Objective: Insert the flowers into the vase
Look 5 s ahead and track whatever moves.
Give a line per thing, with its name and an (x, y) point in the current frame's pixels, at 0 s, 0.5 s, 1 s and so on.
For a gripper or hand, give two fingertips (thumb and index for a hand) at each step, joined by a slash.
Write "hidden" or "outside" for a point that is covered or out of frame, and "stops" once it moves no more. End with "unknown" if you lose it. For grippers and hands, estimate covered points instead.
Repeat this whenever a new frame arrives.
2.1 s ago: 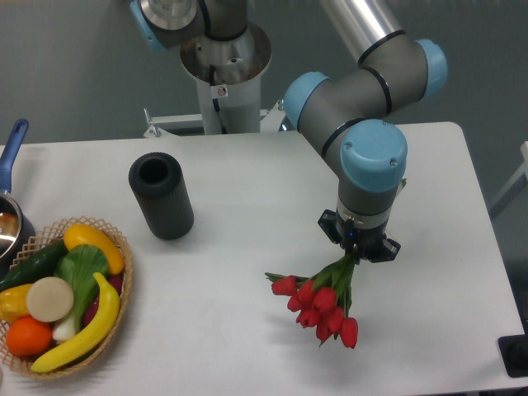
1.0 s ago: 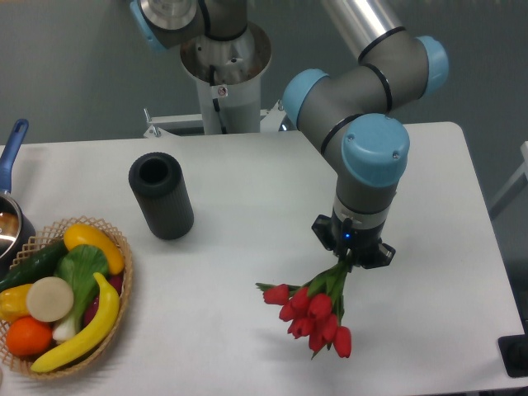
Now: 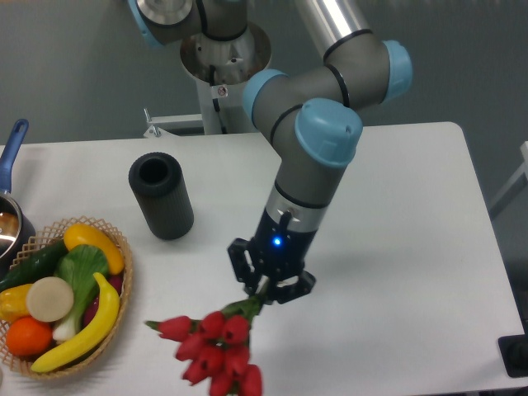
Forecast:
red tulip bouquet: (224, 336) (153, 298) (115, 247) (97, 197) (87, 172) (73, 145) (76, 117) (79, 89) (91, 85) (103, 81) (112, 82)
gripper: (262, 311)/(255, 307) (182, 281)/(174, 275) (152, 253)/(144, 245) (131, 207)/(123, 198) (121, 199)/(114, 190) (102, 182)/(95, 172) (88, 147)/(81, 136) (100, 128)/(92, 118) (108, 117)/(100, 106) (124, 116)/(115, 106) (128, 119)/(119, 109)

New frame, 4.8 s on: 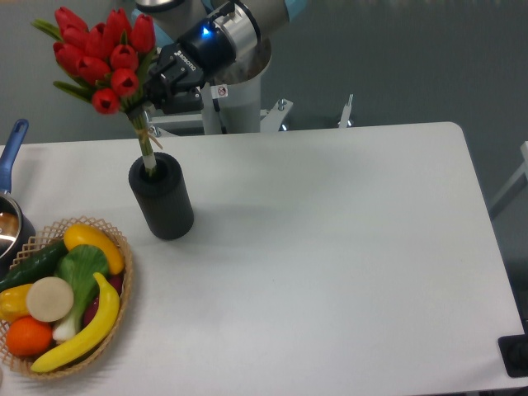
red tulip bouquet: (110, 79) (114, 86) (119, 96) (128, 114) (133, 130) (136, 146) (136, 154) (135, 150) (135, 147) stops
gripper: (127, 117)/(118, 107) (131, 124)/(122, 114) (135, 131)/(125, 121) (140, 144)/(127, 130) (145, 159)/(131, 142) (147, 166)/(133, 149) (156, 173)/(132, 143) (157, 172)/(130, 140) (161, 172)/(131, 137) (169, 177)/(139, 143) (172, 170)/(140, 138)

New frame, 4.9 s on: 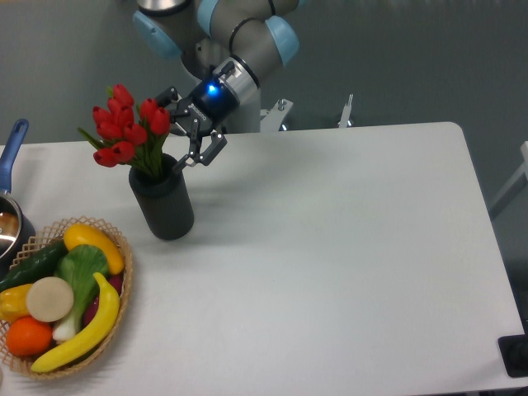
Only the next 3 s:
human hand: outside outside outside outside outside (153, 287)/(161, 266) (132, 209)/(160, 184)
gripper: (172, 171)/(141, 139) (176, 160)/(144, 131) (182, 158)/(150, 132) (230, 145)/(194, 130) (296, 146)/(254, 133) (357, 174)/(314, 158) (403, 210)/(357, 190)

